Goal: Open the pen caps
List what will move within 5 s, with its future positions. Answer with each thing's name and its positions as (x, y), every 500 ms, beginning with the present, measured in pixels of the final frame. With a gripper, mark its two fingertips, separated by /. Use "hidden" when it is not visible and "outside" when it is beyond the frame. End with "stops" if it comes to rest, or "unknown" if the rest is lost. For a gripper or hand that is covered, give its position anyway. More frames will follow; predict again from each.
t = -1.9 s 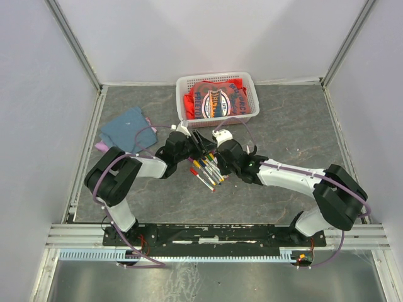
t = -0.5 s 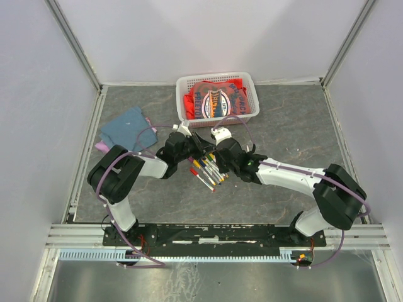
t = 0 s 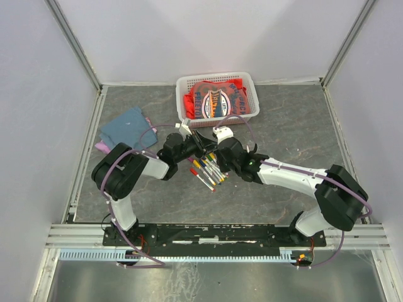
white marker with purple tip: (220, 158) (221, 156) (222, 160) (227, 161) (231, 162) (232, 164) (234, 167) stops
purple pen cap: (213, 146) (213, 143) (201, 133) (192, 139) (187, 156) stops
robot's left gripper: (221, 146)/(222, 145) (219, 142)/(220, 142) (213, 135)/(213, 134) (196, 134)/(197, 134) (186, 154)/(187, 153) (184, 158)/(185, 157) stops
robot's right gripper: (218, 162)/(218, 162) (220, 159)/(220, 159) (219, 160)/(219, 160) (225, 163)/(225, 163) (230, 162)/(230, 162) (231, 165)/(232, 165) (231, 167)/(234, 166) (230, 163)/(235, 162) (216, 162)/(222, 159) (211, 165)/(217, 162) (212, 167)/(216, 164)

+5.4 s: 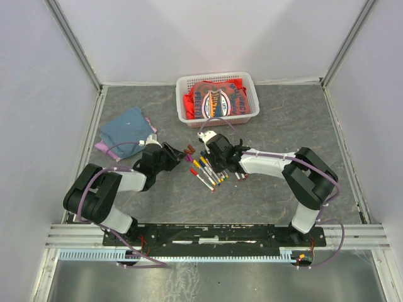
white marker with blue tip: (212, 164) (211, 161) (209, 161) (208, 163) (209, 162) (210, 162) (211, 160) (214, 160) (217, 161) (222, 162) (225, 163)
blue pen cap: (203, 154) (202, 151) (200, 151) (199, 153) (199, 152) (201, 150) (203, 149) (201, 143) (197, 133) (189, 140) (185, 154)
robot's left gripper: (181, 159)/(186, 155) (183, 157)/(188, 152) (193, 153)/(198, 148) (197, 152)/(201, 146) (200, 150)/(202, 147) (203, 148)/(203, 148) (206, 146)/(206, 146) (206, 145)/(207, 145) (201, 132)/(201, 131) (191, 138)/(191, 138) (186, 153)/(186, 152)
robot's right gripper: (213, 166)/(213, 166) (213, 163)/(213, 163) (209, 162)/(209, 162) (207, 164)/(207, 164) (206, 164)/(206, 164) (207, 163)/(207, 163) (206, 163)/(208, 162) (210, 162)/(210, 162) (217, 163)/(217, 163) (221, 165)/(221, 165) (224, 166)/(224, 166)

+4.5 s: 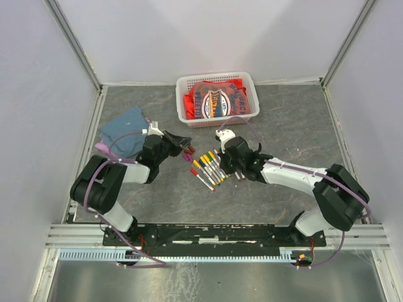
white marker with blue tip: (222, 162) (225, 164) (226, 164) (228, 165) (229, 165) stops
blue pen cap: (188, 142) (185, 155) (184, 158) (185, 161) stops
robot's left gripper: (190, 140)/(190, 139) (186, 153)/(186, 153) (185, 157)/(186, 156) (184, 161)/(186, 158) (184, 161)/(186, 159) (182, 158)/(185, 156) stops
robot's right gripper: (222, 165)/(222, 165) (225, 167)/(225, 167) (227, 167)/(227, 167) (227, 167)/(228, 167) (228, 166)/(230, 165) (230, 165)/(233, 164) (231, 162)/(233, 161) (220, 165)/(223, 163) (219, 167)/(222, 165) stops

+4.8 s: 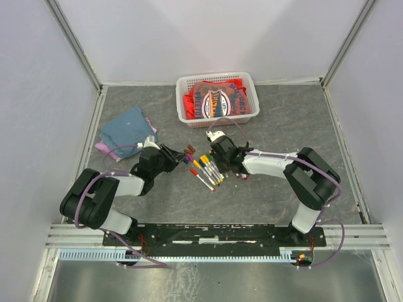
white marker with yellow tip: (219, 165) (218, 164) (217, 162) (215, 161) (215, 161) (216, 161) (216, 160) (217, 159) (218, 158) (221, 161) (229, 162)
yellow pen cap: (212, 154) (211, 153) (209, 151) (208, 150) (207, 151) (208, 150) (208, 149) (209, 147) (206, 142) (195, 136) (188, 148)
robot's left gripper: (183, 158)/(185, 155) (189, 154)/(194, 149) (201, 149)/(205, 144) (206, 149)/(210, 144) (209, 147)/(211, 145) (210, 145)/(210, 145) (211, 146)/(211, 146) (211, 141)/(211, 141) (210, 138)/(210, 138) (196, 128)/(196, 128) (190, 140)/(190, 140)
robot's right gripper: (220, 167)/(221, 166) (221, 166)/(221, 166) (219, 160)/(219, 160) (216, 162)/(216, 162) (214, 162)/(214, 162) (213, 162)/(214, 161) (213, 162)/(213, 162) (215, 158)/(215, 158) (214, 156)/(214, 156) (217, 163)/(217, 163) (227, 162)/(227, 162)

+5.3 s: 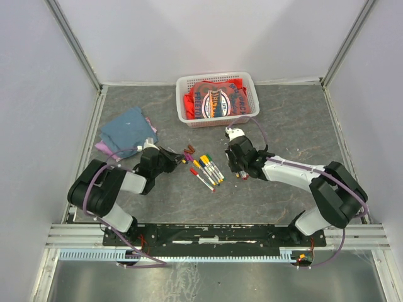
robot's left gripper: (184, 157)/(184, 157) (181, 159)/(181, 159) (181, 161)/(181, 160) (180, 162)/(182, 159) (180, 163)/(183, 159) (180, 161)/(183, 157) (180, 161)/(183, 156) (181, 161)/(184, 157) (182, 161)/(185, 157) (184, 159)/(188, 154) (192, 156)/(196, 150)
robot's right gripper: (231, 164)/(231, 164) (231, 165)/(231, 165) (229, 167)/(229, 167) (228, 167)/(230, 167) (228, 166)/(231, 166) (222, 165)/(225, 163) (217, 166)/(221, 164) (216, 168)/(220, 166) (216, 169)/(220, 167) (217, 168)/(217, 168) (222, 166)/(222, 166)

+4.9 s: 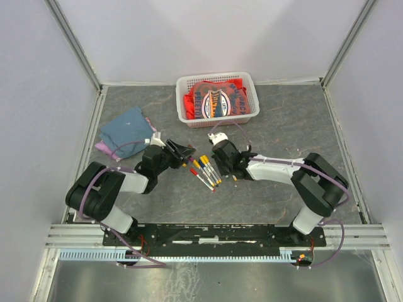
green pen cap: (213, 155) (210, 150) (206, 153) (206, 153) (206, 153) (206, 153) (206, 152) (206, 151) (207, 149) (208, 146) (206, 139)
robot's left gripper: (191, 155)/(195, 150) (202, 153)/(206, 148) (204, 154)/(208, 149) (206, 152)/(208, 149) (207, 151)/(208, 150) (209, 152)/(210, 152) (211, 151)/(211, 150) (211, 150)/(212, 149) (210, 148)/(211, 147) (210, 144)/(211, 143) (205, 136)/(206, 136)
robot's right gripper: (222, 167)/(222, 167) (217, 165)/(217, 165) (212, 167)/(212, 167) (211, 168)/(211, 168) (211, 168)/(211, 168) (211, 167)/(211, 167) (209, 166)/(211, 165) (211, 164)/(211, 164) (212, 162)/(212, 162) (212, 159)/(212, 159) (215, 162)/(215, 162)

